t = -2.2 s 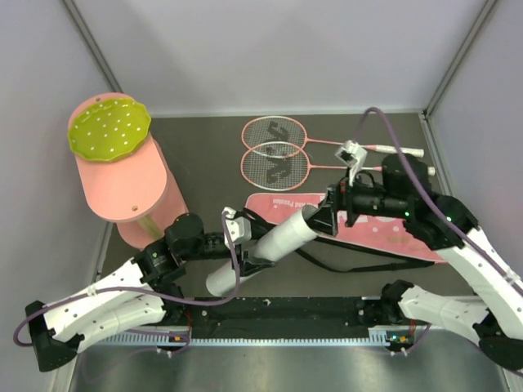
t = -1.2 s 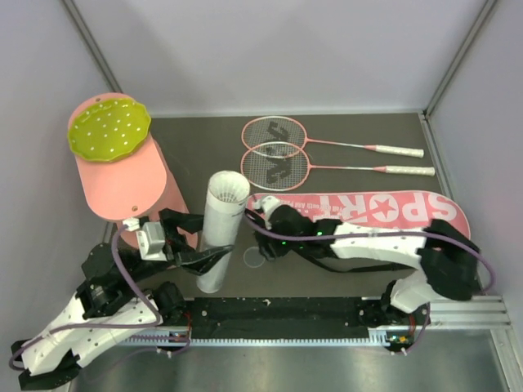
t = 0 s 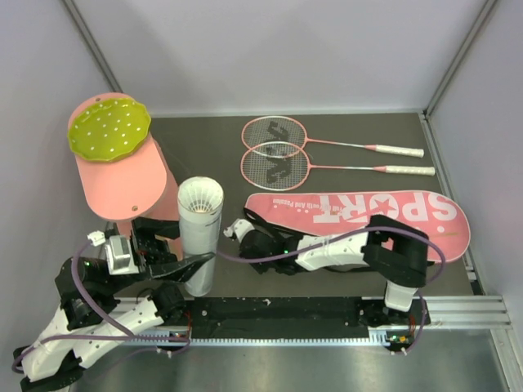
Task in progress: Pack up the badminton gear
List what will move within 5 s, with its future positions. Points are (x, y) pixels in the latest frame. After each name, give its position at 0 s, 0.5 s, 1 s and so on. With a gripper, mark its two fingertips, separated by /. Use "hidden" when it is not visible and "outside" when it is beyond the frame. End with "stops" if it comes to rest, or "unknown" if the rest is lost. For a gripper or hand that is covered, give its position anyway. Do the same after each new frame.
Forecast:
white shuttlecock tube: (199, 237) (213, 238) (237, 253) (252, 260) (251, 259) (250, 257) (250, 257) (251, 257) (251, 257) (252, 260) (252, 262)
clear round tube lid: hidden hidden (326, 215) (323, 224) (316, 235) (310, 233) (308, 233) (307, 234) (308, 234) (309, 238) (306, 243)
robot's left gripper: (205, 221)/(215, 249) (220, 216)/(232, 240) (255, 241)/(260, 264) (263, 248)/(265, 272) (261, 246)/(263, 270) (261, 245)/(263, 270) (261, 245)/(264, 269) (262, 245)/(264, 270) (262, 246)/(264, 270) (263, 248)/(264, 273) (263, 251)/(263, 276)
robot's right gripper: (253, 259)/(253, 259) (296, 217)/(296, 217) (324, 207)/(324, 207) (324, 229)/(324, 229) (313, 243)/(313, 243) (307, 240)/(307, 240) (306, 238)/(306, 238) (306, 234)/(306, 234) (304, 238)/(304, 238) (306, 245)/(306, 245) (301, 250)/(301, 250)

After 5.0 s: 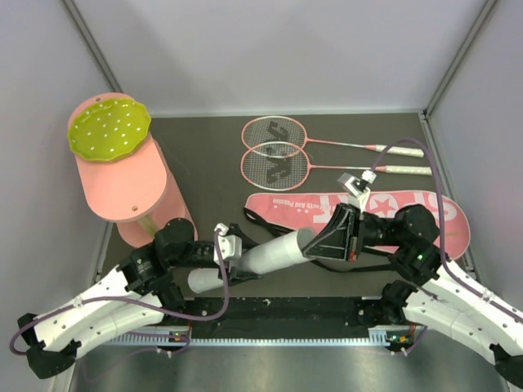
white shuttlecock tube: (253, 261) (249, 266) (252, 270) (247, 276) (242, 281) (243, 273) (253, 249) (256, 239) (258, 239) (259, 240) (264, 240)
clear round tube lid: (306, 243) (306, 256) (298, 259) (295, 266) (292, 271) (290, 260) (291, 229) (288, 222) (294, 222) (299, 221) (305, 220)
robot's left gripper: (264, 250)/(264, 276) (261, 257)/(259, 284) (263, 262)/(260, 288) (257, 265)/(251, 291) (251, 273)/(245, 297) (252, 269)/(248, 292) (261, 237)/(265, 261) (262, 226)/(267, 250) (265, 229)/(270, 253) (263, 228)/(269, 251) (269, 226)/(274, 249)
robot's right gripper: (301, 250)/(301, 250) (298, 262)/(298, 262) (293, 266)/(293, 266) (288, 267)/(288, 267) (287, 275)/(287, 275) (281, 276)/(281, 276) (275, 232)/(277, 229) (308, 218)/(314, 208) (297, 217)/(309, 204) (296, 209)/(296, 209) (310, 208)/(310, 208)

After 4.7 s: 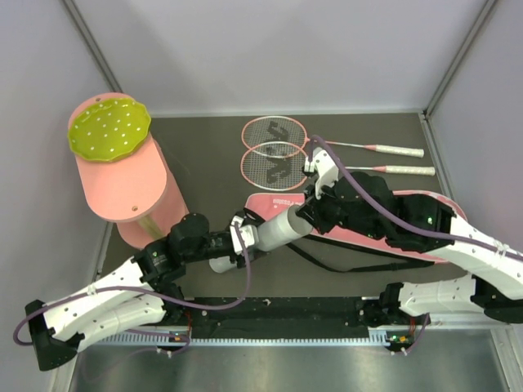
white shuttlecock tube: (261, 239) (267, 240) (256, 246) (245, 250) (237, 230) (221, 216) (202, 218) (200, 219) (201, 219) (214, 224) (240, 238)
clear round tube lid: (300, 220) (310, 220) (307, 218) (301, 216) (311, 236) (288, 262) (287, 266) (286, 266) (286, 266) hidden hidden
robot's left gripper: (264, 228)/(269, 251) (271, 227)/(276, 250) (260, 234)/(268, 254) (254, 237)/(262, 257) (239, 218)/(251, 238) (219, 203)/(234, 226) (199, 207)/(217, 228) (199, 208)/(216, 229) (199, 208)/(217, 229) (208, 209)/(224, 231) (241, 220)/(250, 244)
robot's right gripper: (300, 208)/(300, 208) (313, 209)/(313, 209) (312, 211)/(313, 211) (320, 210)/(320, 210) (330, 222)/(330, 222) (296, 258)/(297, 257) (275, 260)/(284, 255) (272, 267)/(277, 264) (275, 268)/(278, 266) (281, 263)/(281, 263) (318, 223)/(318, 223)

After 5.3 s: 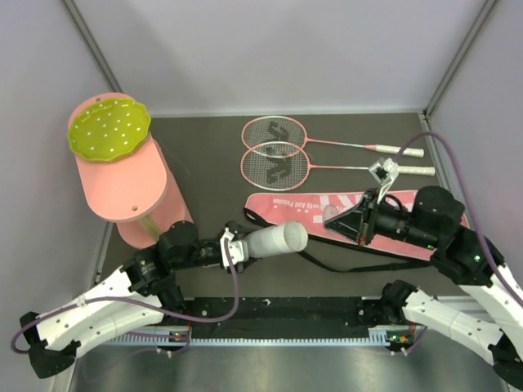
white shuttlecock tube: (255, 247) (258, 252) (259, 252) (259, 252) (259, 252) (256, 256) (253, 258) (251, 260) (249, 262) (247, 264) (246, 266)
clear round tube lid: (331, 216) (321, 236) (307, 245) (306, 245) (305, 248) (302, 254) (299, 257) (295, 262) (291, 266) (289, 271) (287, 273)
robot's left gripper: (257, 233)/(261, 257) (264, 241)/(265, 265) (264, 241)/(265, 265) (264, 242)/(265, 265) (264, 242)/(265, 266) (263, 245)/(263, 269) (263, 245)/(262, 270) (262, 246)/(262, 270) (262, 249)/(261, 274) (261, 252)/(259, 277) (259, 256)/(257, 280)
robot's right gripper: (324, 222)/(324, 222) (318, 243)/(318, 243) (304, 251)/(304, 251) (299, 249)/(299, 249) (297, 253)/(297, 253) (295, 260)/(295, 260) (291, 265)/(291, 265) (288, 269)/(288, 269) (285, 277)/(285, 277) (282, 282)/(282, 282) (277, 285)/(277, 285)

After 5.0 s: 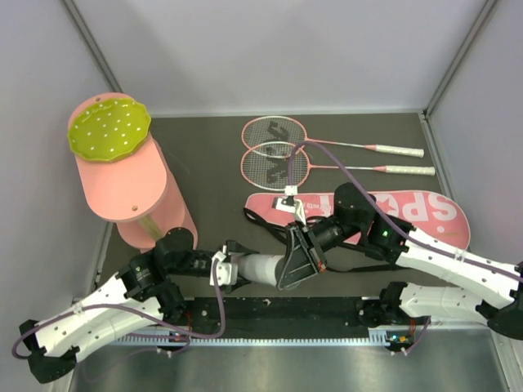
white shuttlecock tube: (246, 266) (245, 264) (249, 262) (248, 261) (264, 247) (256, 219) (243, 188) (226, 178) (221, 180) (224, 181) (230, 181)
clear round tube lid: (287, 273) (287, 267) (292, 266) (290, 267) (303, 234) hidden hidden (217, 126) hidden hidden (227, 130)
robot's left gripper: (259, 256)/(257, 280) (256, 253)/(255, 277) (261, 251)/(260, 275) (264, 249)/(262, 274) (269, 243)/(269, 267) (285, 180)/(302, 192) (237, 163)/(255, 165) (209, 163)/(225, 165) (210, 164)/(233, 166) (248, 147)/(275, 152) (275, 171)/(297, 182)
robot's right gripper: (276, 285)/(276, 285) (269, 284)/(269, 284) (272, 267)/(272, 267) (291, 268)/(291, 268) (297, 250)/(297, 246) (355, 222)/(371, 218) (354, 234)/(372, 227) (349, 232)/(368, 225) (338, 234)/(359, 227) (321, 234)/(342, 231) (322, 233)/(343, 235)

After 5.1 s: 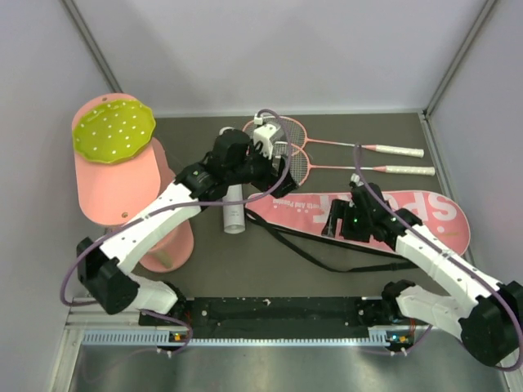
pink racket bag: (360, 223) (360, 223) (360, 223) (360, 224) (361, 227) (361, 229) (361, 221) (364, 211) stops
robot's left gripper: (278, 174)/(297, 186) (279, 211)/(289, 231) (276, 215)/(284, 235) (281, 217)/(288, 236) (284, 220)/(290, 238) (284, 215)/(293, 239) (283, 214)/(292, 231) (312, 217)/(323, 241) (345, 202)/(354, 222) (351, 204)/(357, 216) (353, 194)/(353, 194)
robot's right gripper: (325, 232)/(344, 236) (327, 230)/(348, 231) (330, 220)/(351, 228) (367, 226)/(372, 246) (367, 234)/(372, 253) (367, 245)/(374, 265) (371, 252)/(371, 252) (385, 221)/(385, 221) (383, 210)/(383, 210) (379, 211)/(379, 211) (375, 196)/(389, 205)

